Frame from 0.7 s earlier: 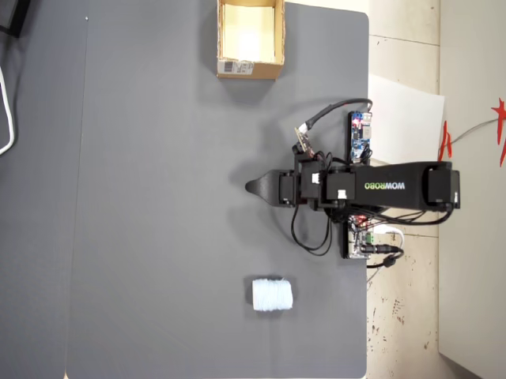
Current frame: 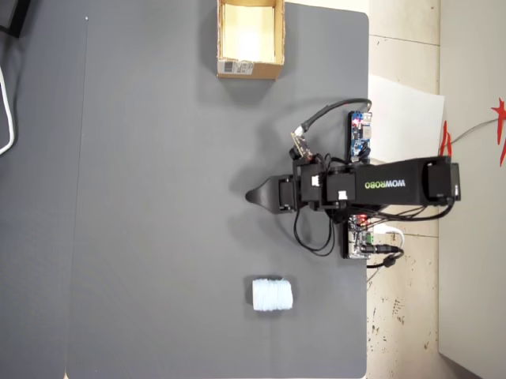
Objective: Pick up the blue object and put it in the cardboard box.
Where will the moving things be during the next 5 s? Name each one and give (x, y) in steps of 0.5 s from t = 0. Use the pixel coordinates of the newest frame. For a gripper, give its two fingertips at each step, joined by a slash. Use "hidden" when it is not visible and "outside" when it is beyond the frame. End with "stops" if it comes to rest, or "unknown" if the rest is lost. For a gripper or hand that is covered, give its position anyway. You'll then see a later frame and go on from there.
light blue thread spool: (273, 295) (273, 295) (273, 295) (273, 295) hidden (262, 303) (241, 270) (216, 228) (221, 113) (247, 51) (251, 25)
black robot gripper: (246, 196)/(249, 197) (253, 228)/(256, 225) (260, 261)/(263, 252) (266, 294)/(270, 280) (278, 319)/(276, 282) (269, 319)/(269, 286) (239, 282)/(246, 260) (206, 238)/(220, 227) (212, 103)/(225, 122) (243, 34)/(250, 65) (252, 7)/(254, 43)

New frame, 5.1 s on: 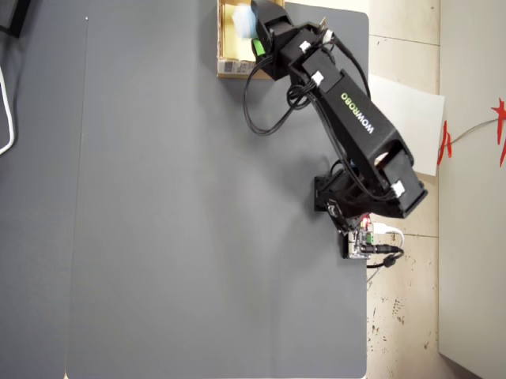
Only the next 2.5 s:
black robot gripper: (253, 2)/(255, 39) (233, 19)/(239, 56) (217, 72)/(225, 97) (214, 175)/(220, 176) (235, 200)/(239, 200) (244, 202)/(248, 202)

